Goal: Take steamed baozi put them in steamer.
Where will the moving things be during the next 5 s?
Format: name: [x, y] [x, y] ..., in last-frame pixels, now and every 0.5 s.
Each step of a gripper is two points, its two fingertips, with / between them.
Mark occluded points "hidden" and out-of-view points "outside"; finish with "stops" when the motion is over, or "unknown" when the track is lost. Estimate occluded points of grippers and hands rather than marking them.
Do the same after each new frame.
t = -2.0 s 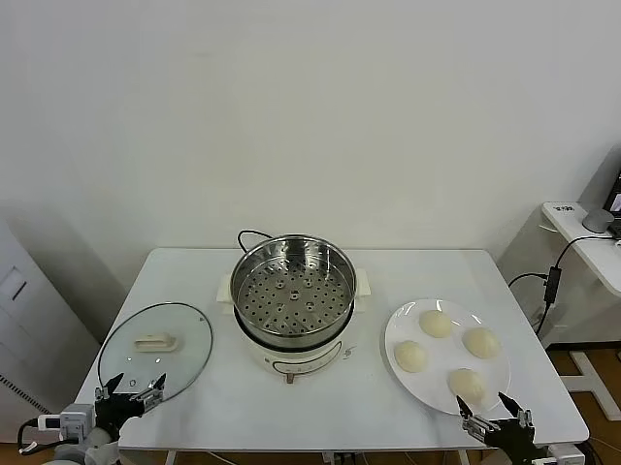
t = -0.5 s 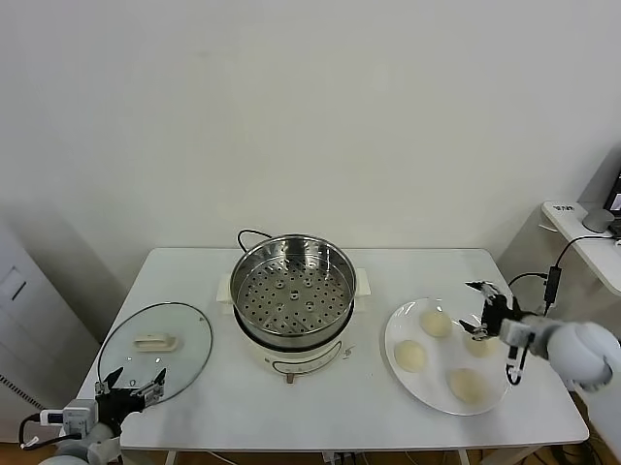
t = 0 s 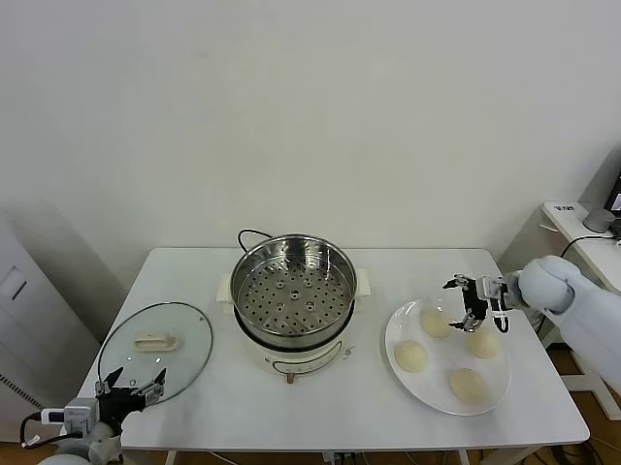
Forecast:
white steamed bun: [436, 324] [436, 324] [436, 323] [436, 322] [434, 308] [403, 259] [343, 240] [315, 256] [298, 267] [297, 270] [296, 272]
robot's right gripper: [448, 294]/[454, 329] [445, 302]/[454, 335] [434, 307]/[443, 337] [432, 313]/[439, 333] [434, 298]/[441, 315] [384, 241]/[395, 258] [315, 236]/[333, 247] [293, 257]/[312, 262] [288, 275]/[307, 279] [281, 267]/[314, 273] [315, 243]/[349, 255]

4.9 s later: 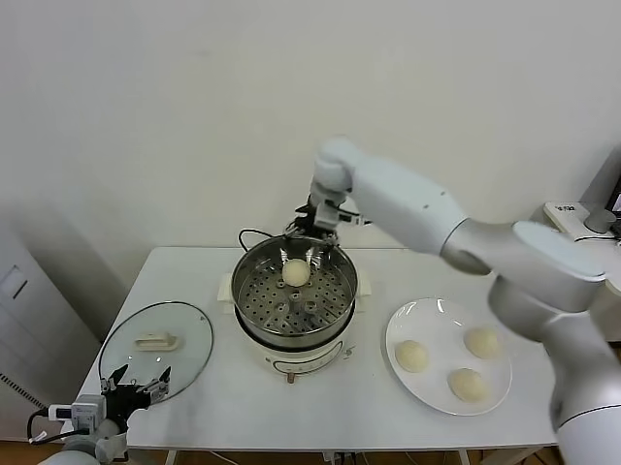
white steamed bun: [410, 356] [410, 356] [410, 356] [410, 356] [410, 356] [410, 356] [416, 347] [406, 299] [348, 264] [290, 267] [272, 280]
robot's right gripper: [302, 246]/[336, 256] [377, 247]/[408, 272] [417, 284]/[436, 317] [414, 313]/[429, 347] [408, 335]/[423, 369] [409, 348]/[419, 372] [414, 341]/[421, 358] [401, 286]/[407, 304] [340, 254]/[342, 272] [286, 264]/[286, 282] [271, 281]/[270, 298]

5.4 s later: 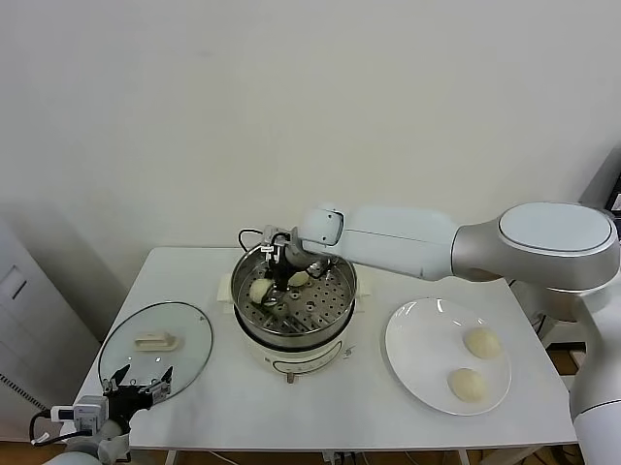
white steamed bun: [468, 385] [468, 385] [468, 385] [468, 385] [468, 385] [468, 385] [467, 382] [453, 369] [386, 329] [319, 289] [303, 295]
robot's right gripper: [269, 282]/[267, 304] [292, 262]/[291, 296] [398, 267]/[406, 302] [456, 313]/[471, 350] [466, 343]/[485, 380] [465, 365]/[484, 401] [465, 375]/[475, 396] [456, 345]/[465, 364] [389, 255]/[400, 273] [302, 273]/[322, 285] [290, 313]/[312, 314]

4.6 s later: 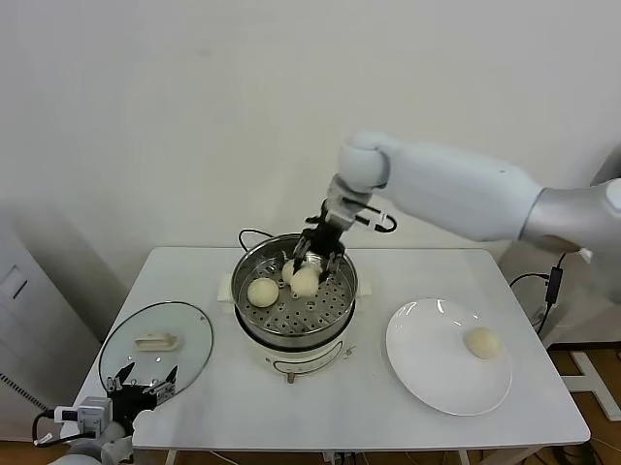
white steamed bun: [306, 281] [302, 299] [299, 316] stops
white steamed bun: [481, 342] [481, 342] [481, 342] [481, 342] [481, 342] [481, 342] [481, 342] [481, 342] [481, 342] [480, 336] [461, 307]
robot's right gripper: [295, 283]/[316, 292] [290, 317]/[312, 317] [286, 326]/[314, 324] [293, 291]/[331, 292] [381, 239]/[417, 257] [473, 267]/[498, 298] [493, 305]/[513, 339] [482, 320]/[500, 353] [477, 328]/[492, 355] [480, 335]/[488, 350] [456, 297]/[463, 312]

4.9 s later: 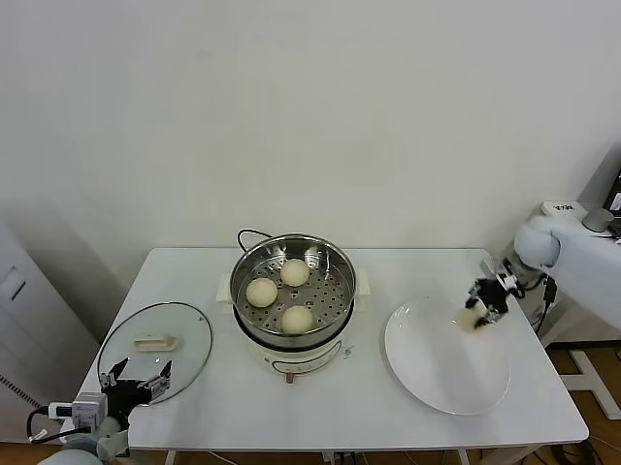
white steamed bun: [473, 318] [416, 266] [356, 249] [336, 269] [329, 283] [328, 288] stops
robot's left gripper: [126, 362]/[168, 364] [129, 361]/[170, 362] [131, 362]/[172, 363] [130, 362]/[171, 364] [128, 362]/[169, 363] [126, 362]/[167, 362] [125, 361]/[166, 361] [125, 351]/[166, 351] [125, 340]/[167, 341] [113, 331]/[156, 337] [110, 320]/[141, 341]
robot's right gripper: [466, 309]/[474, 324] [411, 259]/[416, 274] [356, 245]/[359, 260] [336, 266]/[337, 281] [333, 279]/[334, 294] [331, 279]/[332, 302] [333, 246]/[330, 277] [366, 205]/[353, 235] [399, 188]/[371, 208] [462, 253]/[428, 258] [484, 306]/[448, 305]

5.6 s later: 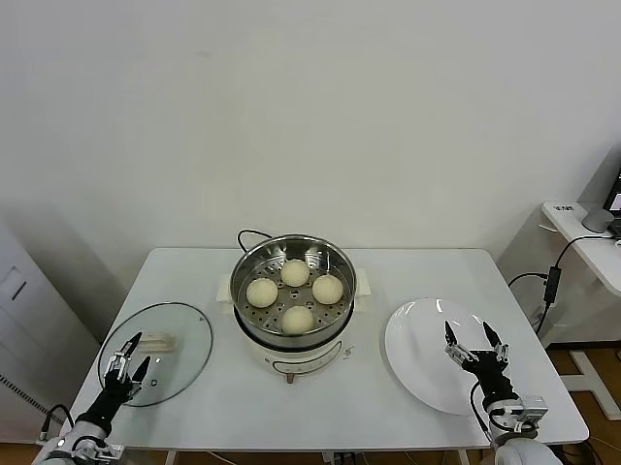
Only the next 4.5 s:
glass lid with cream handle: [155, 354] [155, 354] [155, 354] [153, 353] [146, 343] [134, 307] [146, 281] [206, 267] [236, 270] [266, 272]
robot's left gripper: [139, 335]/[149, 358] [148, 325]/[154, 347] [149, 319]/[155, 341] [150, 321]/[154, 333] [146, 319]/[147, 321] [129, 281]/[130, 283] [139, 250]/[140, 252] [202, 236]/[202, 238] [246, 236]/[247, 238] [268, 238]/[269, 240]

